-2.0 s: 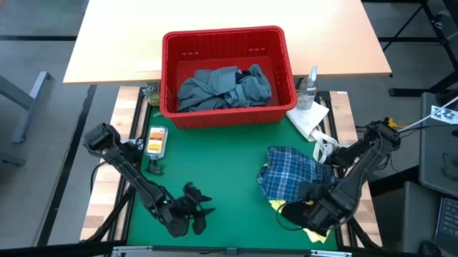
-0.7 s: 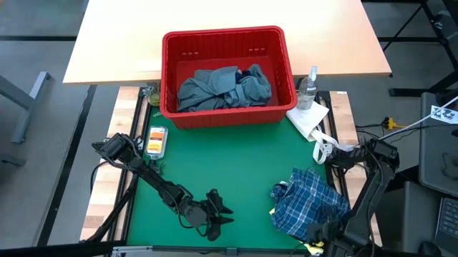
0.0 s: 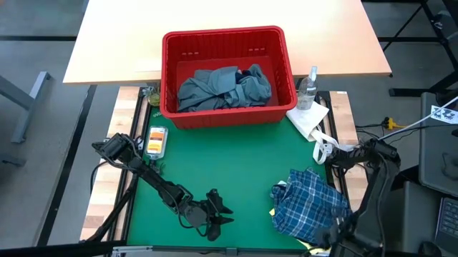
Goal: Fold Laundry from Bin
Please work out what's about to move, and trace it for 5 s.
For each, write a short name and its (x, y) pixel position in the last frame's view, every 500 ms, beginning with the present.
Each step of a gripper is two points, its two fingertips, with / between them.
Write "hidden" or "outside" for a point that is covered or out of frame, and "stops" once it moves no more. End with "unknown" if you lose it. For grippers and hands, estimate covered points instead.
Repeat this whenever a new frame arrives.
blue plaid garment: (309, 207) (307, 206) (302, 202) (276, 189) (262, 181) (262, 181) (263, 183) (264, 184) (264, 183) stops
yellow cloth: (304, 223) (303, 223) (300, 219) (277, 204) (262, 195) stops
left gripper: (233, 212)/(234, 220) (233, 212)/(234, 220) (233, 211)/(234, 219) (233, 205)/(234, 214) (235, 194)/(234, 204) (240, 191)/(238, 201) (241, 194)/(240, 202) (237, 193)/(237, 197) (236, 178)/(235, 183) (241, 171)/(240, 177) (247, 163)/(245, 170)
right gripper: (317, 232)/(314, 236) (308, 221)/(305, 225) (297, 209)/(295, 213) (274, 196)/(272, 200) (262, 192)/(259, 199) (270, 196)/(266, 206) (276, 199)/(273, 208) (277, 201)/(275, 206) (280, 197)/(278, 202) (272, 189)/(270, 194) (264, 180)/(263, 185)

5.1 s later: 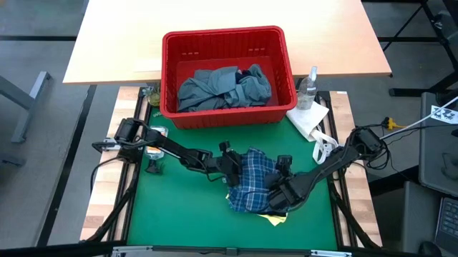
blue plaid garment: (260, 182) (260, 182) (261, 182) (263, 182) (275, 167) (281, 159) stops
yellow cloth: (262, 195) (262, 195) (262, 195) (263, 194) (273, 179) (278, 172) stops
black folded garment: (263, 190) (263, 190) (263, 190) (264, 189) (276, 175) (280, 168) stops
left gripper: (248, 161)/(245, 169) (249, 154)/(245, 163) (237, 145)/(238, 154) (231, 142)/(233, 151) (230, 142)/(233, 151) (220, 133)/(222, 143) (206, 127)/(206, 137) (199, 128)/(199, 137) stops
right gripper: (263, 178)/(262, 183) (263, 179)/(262, 185) (257, 182)/(253, 188) (247, 189)/(243, 195) (248, 179)/(244, 184) (250, 167)/(244, 172) (250, 146)/(242, 150) (252, 120)/(244, 122) (258, 97)/(249, 94) (259, 92)/(249, 87) (259, 95)/(250, 90)

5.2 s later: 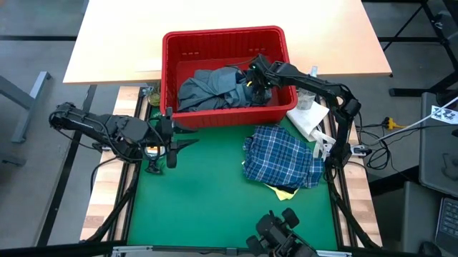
grey-teal garment: (225, 90) (223, 90) (221, 87) (228, 82) (245, 81) (262, 81) (272, 82) (270, 86) (259, 92) (242, 100) (242, 111)
dark sock with white tag: hidden hidden hidden (186, 90) (186, 90) (185, 90) (185, 90) (185, 90) (188, 92) (191, 96) (193, 99)
left gripper: (198, 131)/(199, 140) (198, 130)/(199, 140) (198, 130)/(199, 139) (199, 126)/(200, 136) (199, 115)/(202, 126) (200, 105)/(204, 117) (204, 98)/(208, 109) (213, 97)/(215, 103) (203, 111)/(204, 115) (180, 135)/(181, 138) (202, 149)/(202, 152)
right gripper: (259, 96)/(250, 91) (250, 88)/(247, 86) (237, 65)/(235, 63) (238, 45)/(237, 42) (256, 37)/(256, 34) (274, 30)/(274, 26) (284, 30)/(284, 26) (280, 41)/(281, 38) (284, 36)/(285, 32) (291, 19)/(293, 16) (269, 34)/(269, 31)

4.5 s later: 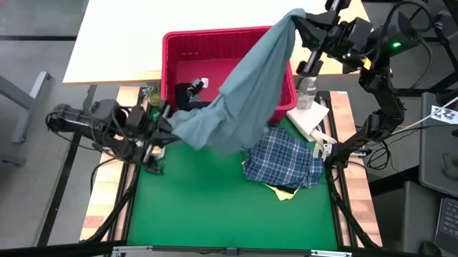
grey-teal garment: (242, 100) (242, 111) (238, 118) stops
left gripper: (180, 135)/(181, 138) (202, 149)/(202, 152) (212, 147)/(212, 149) (212, 142)/(212, 144) stops
right gripper: (291, 19)/(293, 16) (269, 34)/(269, 31) (249, 53)/(249, 50) (240, 61)/(238, 58) (239, 60)/(238, 57) (250, 57)/(247, 52) (266, 82)/(264, 72) (275, 104)/(272, 92) (264, 131)/(260, 119) (245, 164)/(240, 156) (234, 176)/(225, 172)

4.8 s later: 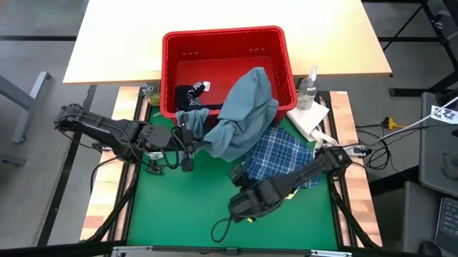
grey-teal garment: (237, 120) (237, 120) (237, 119) (237, 118) (237, 117) (237, 116) (237, 116) (237, 115) (230, 116) (229, 130) (237, 143)
left gripper: (212, 142)/(212, 144) (211, 141)/(211, 143) (211, 141)/(211, 143) (211, 140)/(211, 143) (211, 140)/(211, 142) (210, 140)/(210, 142) (210, 140)/(210, 142) (210, 137)/(210, 139) (204, 134)/(204, 136) (201, 149)/(201, 151) (215, 171)/(215, 173)
right gripper: (237, 180)/(228, 176) (230, 170)/(221, 168) (224, 160)/(214, 160) (222, 155)/(211, 156) (219, 150)/(208, 151) (217, 147)/(207, 148) (215, 148)/(209, 148) (225, 151)/(221, 152) (239, 147)/(236, 149) (261, 161)/(258, 164) (290, 180)/(288, 183)

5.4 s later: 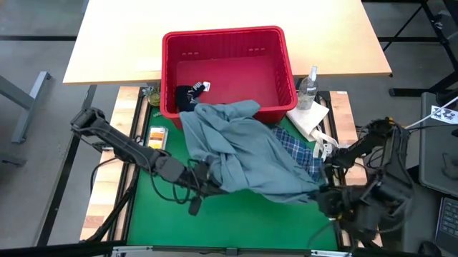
grey-teal garment: (245, 153) (244, 168) (241, 176) (247, 176) (247, 176) (247, 177) (248, 177) (248, 177) (248, 177) (249, 178) (252, 179)
left gripper: (229, 190)/(228, 193) (220, 216)/(219, 221) (210, 218)/(209, 230) (205, 216)/(208, 231) (212, 223)/(211, 233) (217, 217)/(216, 226) (218, 215)/(218, 224) (218, 215)/(218, 224) (222, 202)/(221, 213) (227, 182)/(227, 194) (226, 168)/(225, 179)
right gripper: (313, 195)/(311, 198) (320, 215)/(319, 218) (308, 235)/(307, 238) (307, 238)/(306, 241) (301, 232)/(299, 241) (288, 194)/(285, 205) (271, 166)/(266, 175) (256, 160)/(252, 168) (264, 164)/(260, 171) (283, 170)/(281, 174) (297, 177)/(295, 181)

